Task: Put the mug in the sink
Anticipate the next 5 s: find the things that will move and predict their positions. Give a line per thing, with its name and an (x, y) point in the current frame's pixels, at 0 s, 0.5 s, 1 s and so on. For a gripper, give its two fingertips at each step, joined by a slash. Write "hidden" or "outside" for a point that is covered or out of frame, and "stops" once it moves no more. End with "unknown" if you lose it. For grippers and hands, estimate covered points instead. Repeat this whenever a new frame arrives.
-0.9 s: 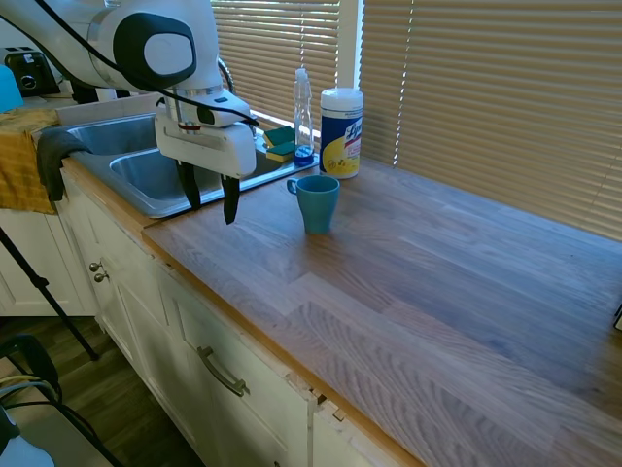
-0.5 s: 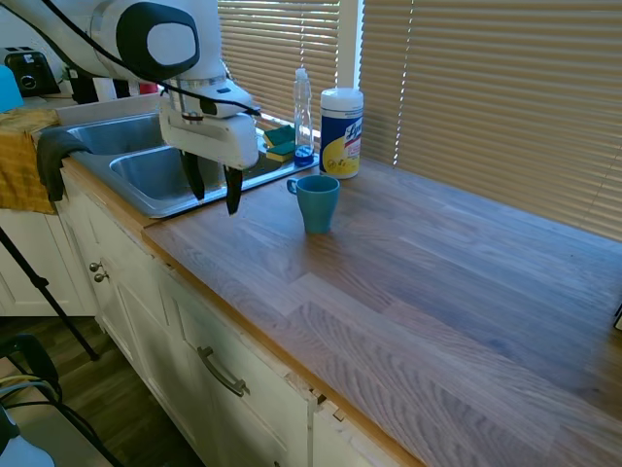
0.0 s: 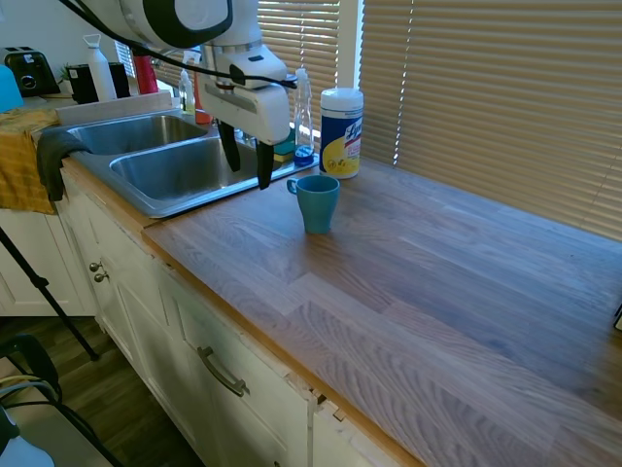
teal mug: (316, 202) (316, 202) (316, 202) (316, 202) (316, 202) (317, 201) (310, 187) (262, 144) (233, 132) (221, 141) (209, 150)
gripper: (269, 184)/(243, 168) (315, 185)/(296, 166) (340, 205)/(325, 185) (341, 223)/(327, 203) (339, 223)/(329, 209) (332, 216)/(329, 212) (326, 208)/(326, 208) (278, 150)/(278, 150) (237, 126)/(236, 125) (225, 130)/(225, 130) (220, 153)/(220, 153)

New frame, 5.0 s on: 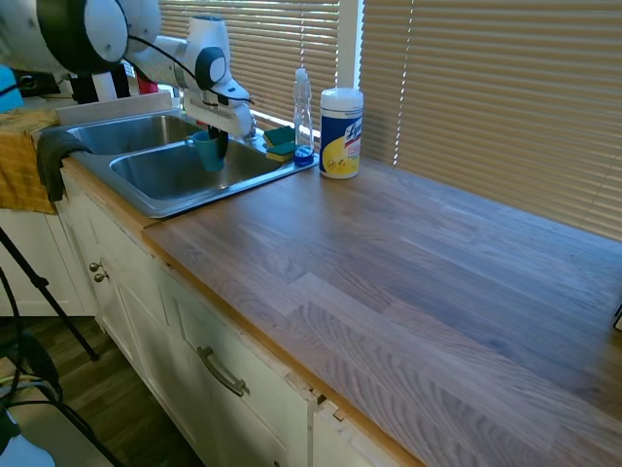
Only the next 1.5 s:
teal mug: (209, 150) (209, 174) hidden hidden
gripper: (220, 153)/(220, 153) (224, 184)/(224, 184) (233, 207)/(233, 207) (235, 206)/(235, 206)

